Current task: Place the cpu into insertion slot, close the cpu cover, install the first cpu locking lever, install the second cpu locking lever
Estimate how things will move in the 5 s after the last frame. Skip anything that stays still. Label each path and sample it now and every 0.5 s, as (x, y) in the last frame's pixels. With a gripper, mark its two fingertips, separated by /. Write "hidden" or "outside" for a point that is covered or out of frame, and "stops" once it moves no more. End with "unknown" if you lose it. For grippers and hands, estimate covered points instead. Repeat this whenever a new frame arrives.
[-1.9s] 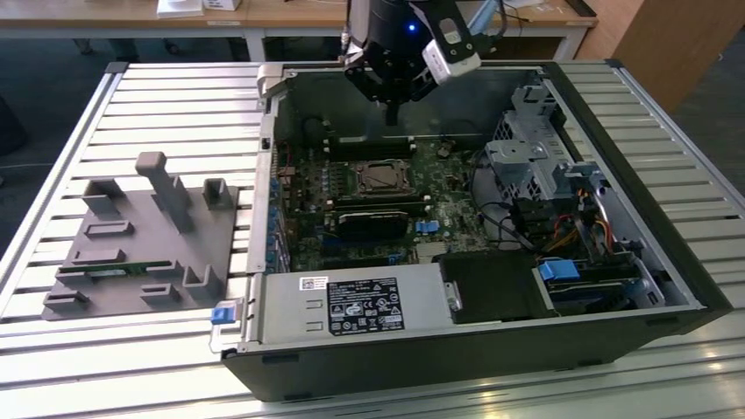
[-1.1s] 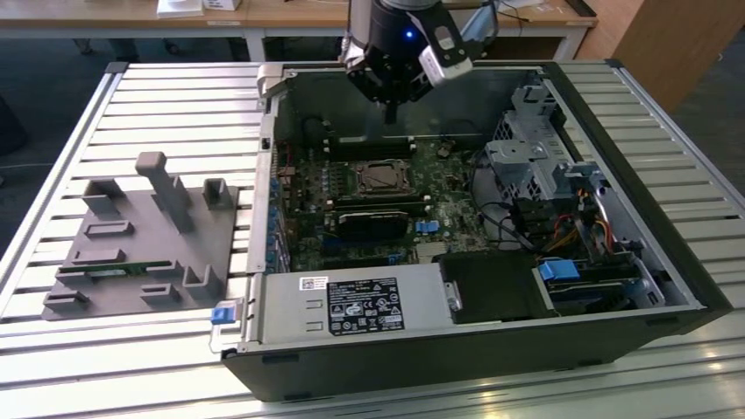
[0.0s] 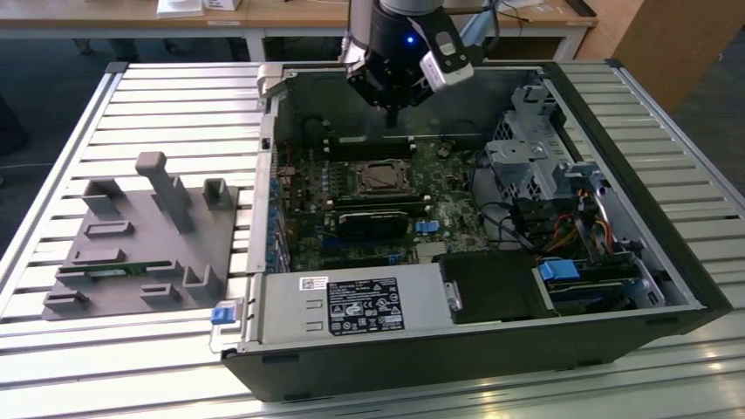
gripper: (389, 131)/(389, 131) (389, 133)/(389, 133) (390, 135)/(389, 135) (390, 137)/(389, 137) (390, 138)/(389, 138) (390, 137)/(390, 137) (391, 140)/(390, 140) (391, 144)/(390, 144) (391, 149)/(391, 149) stops

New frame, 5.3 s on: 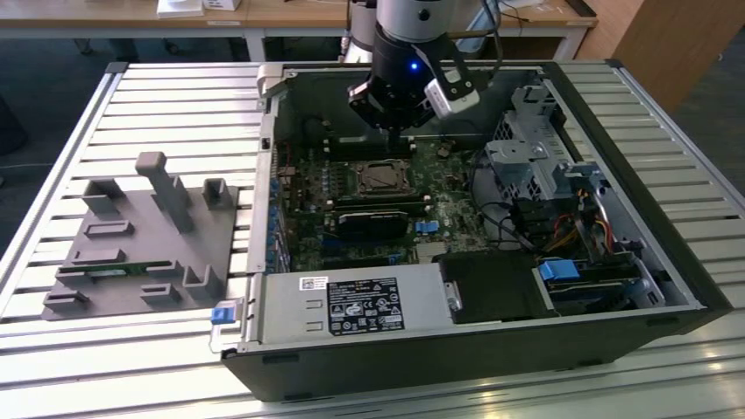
gripper: (391, 152)/(390, 152) (391, 153)/(391, 154) (391, 154)/(390, 154) (391, 155)/(390, 155) (390, 159)/(389, 159) (390, 162)/(390, 162) (391, 165)/(390, 165) (390, 168)/(390, 168) (390, 172)/(390, 172) stops

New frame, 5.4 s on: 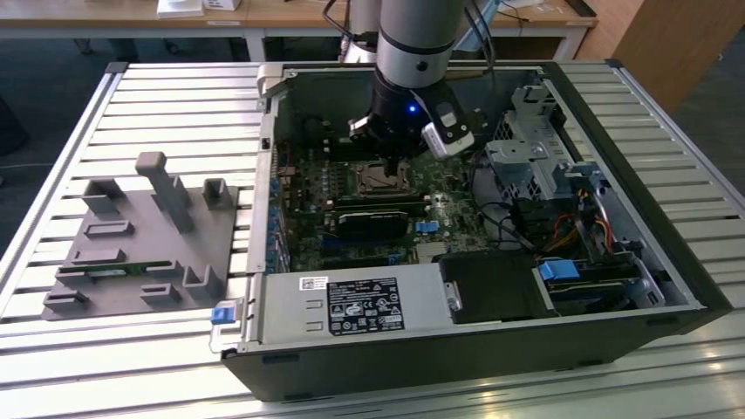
gripper: (390, 177)/(389, 177) (390, 177)/(389, 177) (391, 181)/(390, 181) (390, 183)/(389, 183) (390, 185)/(389, 185) (386, 186)/(385, 186) (381, 188)/(380, 188) (380, 191)/(379, 191) (379, 188)/(378, 188) (376, 190)/(375, 190) (373, 192)/(373, 192)

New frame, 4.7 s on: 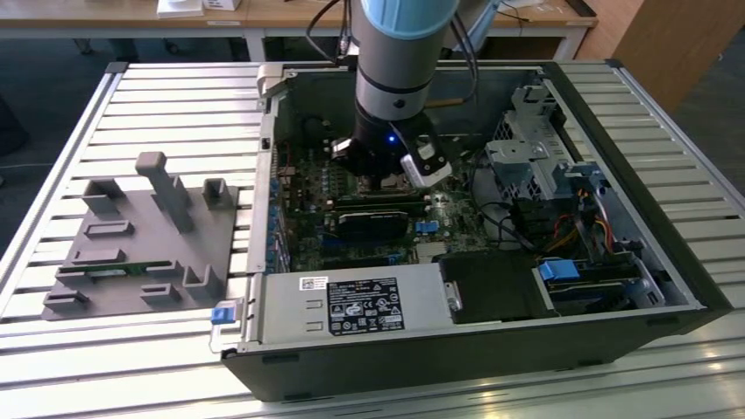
gripper: (375, 191)/(374, 191) (373, 192)/(372, 192) (372, 194)/(372, 194) (371, 194)/(371, 194) (370, 196)/(370, 196) (368, 197)/(368, 197) (367, 199)/(367, 199) (367, 201)/(366, 201) stops

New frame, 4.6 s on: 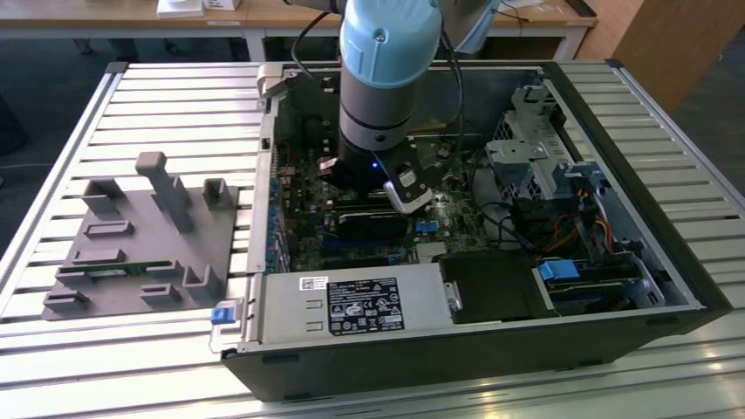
gripper: (363, 200)/(362, 200) (361, 201)/(360, 201) (360, 201)/(359, 201) (359, 199)/(358, 200) (357, 199)/(357, 199) (356, 199)/(356, 199) (356, 198)/(355, 198) (356, 196)/(355, 196) (356, 194)/(355, 194) (356, 191)/(355, 191) (356, 187)/(355, 187)

